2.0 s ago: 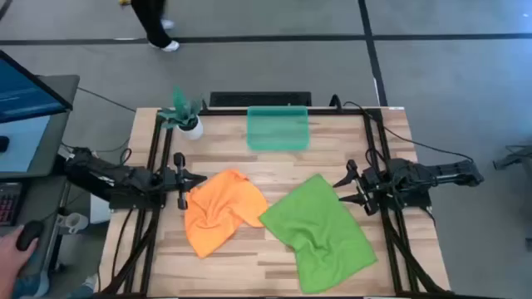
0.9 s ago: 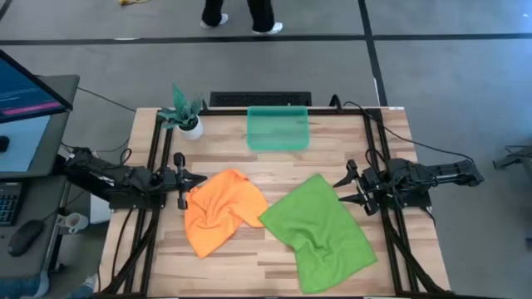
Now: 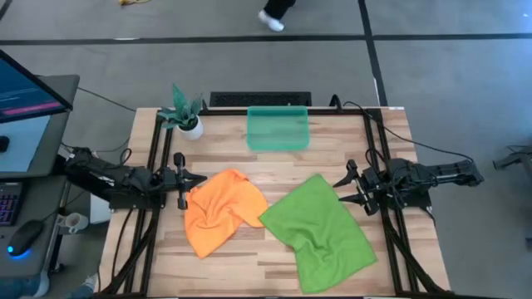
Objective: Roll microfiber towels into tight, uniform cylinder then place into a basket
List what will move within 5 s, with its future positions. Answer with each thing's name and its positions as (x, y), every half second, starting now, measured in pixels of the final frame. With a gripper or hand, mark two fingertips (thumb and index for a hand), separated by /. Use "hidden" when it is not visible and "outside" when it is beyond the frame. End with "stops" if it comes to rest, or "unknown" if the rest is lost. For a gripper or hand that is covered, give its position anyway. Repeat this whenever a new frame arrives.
robot's left gripper: (207, 177)/(207, 177) (207, 177)/(207, 177) (207, 177)/(207, 177) (207, 177)/(207, 177) (207, 177)/(207, 177) (208, 185)/(208, 188) (210, 183)/(209, 193) (207, 175)/(207, 185) (221, 187)/(221, 197) (223, 210)/(222, 220) (211, 245)/(209, 255)

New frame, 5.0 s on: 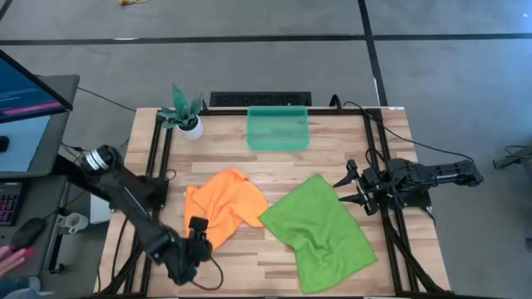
black computer mouse: (27, 235) (30, 226) (30, 222) stops
human hand: (10, 247)/(26, 250) (18, 222)/(30, 224) (23, 212)/(35, 214) (27, 212)/(38, 213) (26, 210)/(37, 211) (24, 210)/(36, 211) (25, 210)/(36, 211) (26, 209)/(38, 211) (29, 210)/(42, 212) stops
robot's left gripper: (211, 245)/(209, 255) (207, 250)/(207, 260) (206, 245)/(207, 255) (206, 246)/(206, 247) (195, 243)/(195, 243) (182, 236)/(182, 236) (190, 233)/(190, 233) stops
robot's right gripper: (339, 200)/(333, 187) (339, 200)/(333, 187) (339, 200)/(333, 187) (339, 200)/(333, 187) (339, 200)/(333, 187) (338, 199)/(333, 186) (340, 195)/(333, 184) (340, 197)/(333, 185) (336, 207)/(328, 194) (319, 213)/(312, 199) (297, 210)/(297, 200)

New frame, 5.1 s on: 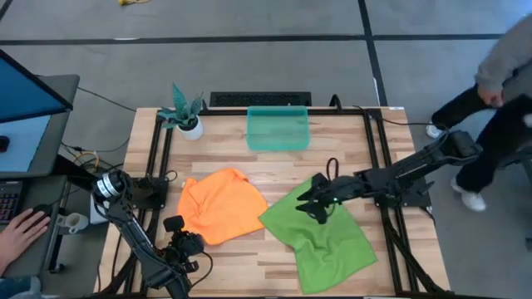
green microfiber towel: (320, 233) (320, 233) (320, 233) (326, 215) (330, 210) stops
human hand: (32, 210)/(43, 213) (32, 210)/(43, 213) (33, 211)/(44, 213) (31, 210)/(43, 212) (28, 209)/(40, 211) (26, 208)/(38, 210) (21, 210)/(34, 212) outside outside outside outside
robot's right gripper: (295, 209)/(296, 199) (294, 215)/(298, 208) (297, 201)/(303, 196) (310, 182)/(319, 177) (317, 177)/(326, 173) (294, 196)/(296, 182) (277, 211)/(276, 197) (271, 218)/(268, 206) (270, 216)/(266, 204) (271, 212)/(271, 211) (277, 212)/(277, 212)

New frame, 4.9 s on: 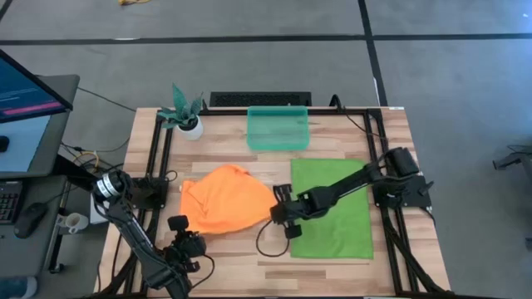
orange microfiber towel: (225, 202) (230, 200) (229, 204) (229, 206) (229, 207) (229, 207) (229, 205) (232, 202) (237, 198) (237, 178) (237, 158)
robot's left gripper: (198, 232)/(198, 232) (200, 220)/(200, 220) (200, 233)/(200, 233) (202, 233)/(202, 233) (202, 233)/(202, 233) (202, 233)/(202, 233) (199, 230)/(199, 230) (197, 223)/(197, 223) (197, 210)/(197, 210) (200, 173)/(200, 173) (192, 135)/(192, 135)
robot's right gripper: (276, 212)/(276, 212) (278, 209)/(278, 209) (280, 222)/(280, 222) (280, 228)/(280, 226) (281, 232)/(280, 220) (282, 228)/(281, 218) (282, 225)/(282, 224) (283, 222)/(283, 221) (282, 193)/(282, 193) (287, 165)/(287, 165) (287, 126)/(287, 126)

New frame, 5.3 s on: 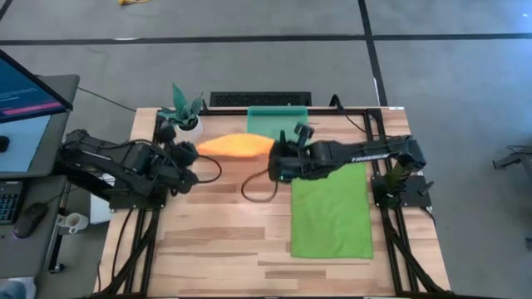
orange microfiber towel: (237, 146) (240, 173) (243, 201) (246, 222) (247, 220) (248, 215) stops
black computer mouse: (30, 219) (30, 219) (30, 219) (30, 219) (30, 218) (17, 235) (24, 227) stops
human hand: outside outside outside outside (15, 217)/(31, 220) (13, 237)/(27, 237) (18, 217)/(32, 217) stops
robot's left gripper: (194, 151)/(194, 151) (193, 199)/(193, 199) (189, 236)/(189, 236) (192, 245)/(192, 245) (198, 228)/(198, 228) (200, 207)/(200, 207) (203, 203)/(203, 203) (201, 200)/(201, 201) (201, 200)/(201, 201) (196, 195)/(199, 200) (214, 210)/(216, 215)
robot's right gripper: (284, 147)/(284, 147) (285, 208)/(285, 208) (286, 249)/(286, 248) (289, 256)/(289, 256) (292, 244)/(292, 243) (292, 223)/(292, 223) (291, 212)/(291, 211) (288, 207)/(288, 207) (287, 206)/(287, 206) (286, 204)/(286, 204) (285, 206)/(288, 201)

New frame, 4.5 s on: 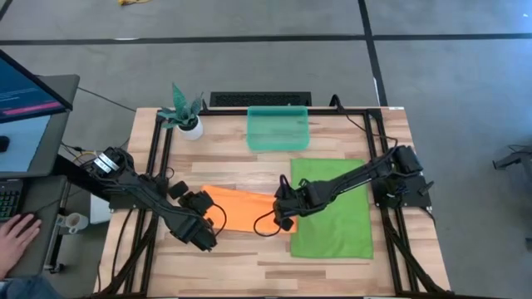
orange microfiber towel: (248, 211) (248, 211) (247, 211) (245, 210) (240, 202) (228, 193) (230, 198) (233, 203) (222, 208) stops
robot's left gripper: (196, 195)/(199, 200) (214, 210)/(216, 215) (229, 215)/(230, 219) (229, 214)/(231, 218) (216, 190)/(217, 195) (233, 193)/(235, 198) (252, 217)/(253, 222) (242, 240)/(241, 245) (211, 229)/(211, 234) (221, 218)/(222, 221) (227, 198)/(227, 198)
robot's right gripper: (286, 204)/(286, 204) (285, 206)/(288, 201) (292, 205)/(296, 196) (292, 202)/(294, 195) (290, 191)/(293, 186) (290, 195)/(292, 189) (289, 198)/(292, 192) (286, 195)/(288, 189) stops

